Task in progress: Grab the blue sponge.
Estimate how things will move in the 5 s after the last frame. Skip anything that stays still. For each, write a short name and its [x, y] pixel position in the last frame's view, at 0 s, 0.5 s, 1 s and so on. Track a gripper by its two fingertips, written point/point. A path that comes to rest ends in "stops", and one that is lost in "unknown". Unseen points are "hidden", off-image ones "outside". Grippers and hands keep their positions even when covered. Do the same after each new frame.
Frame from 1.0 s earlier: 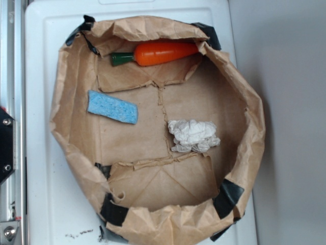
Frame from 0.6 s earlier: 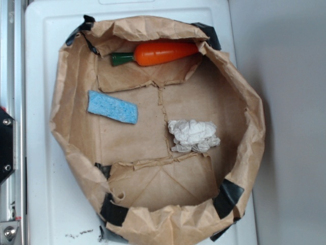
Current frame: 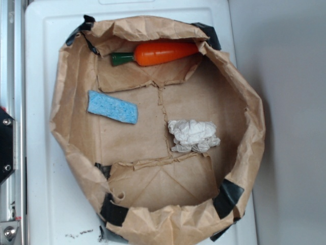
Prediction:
black robot gripper: outside outside outside outside outside [195, 137]/[226, 77] [147, 130]/[182, 68] [126, 116]/[160, 55] [110, 116]/[147, 57] [104, 125]/[134, 64] [102, 132]/[120, 68]

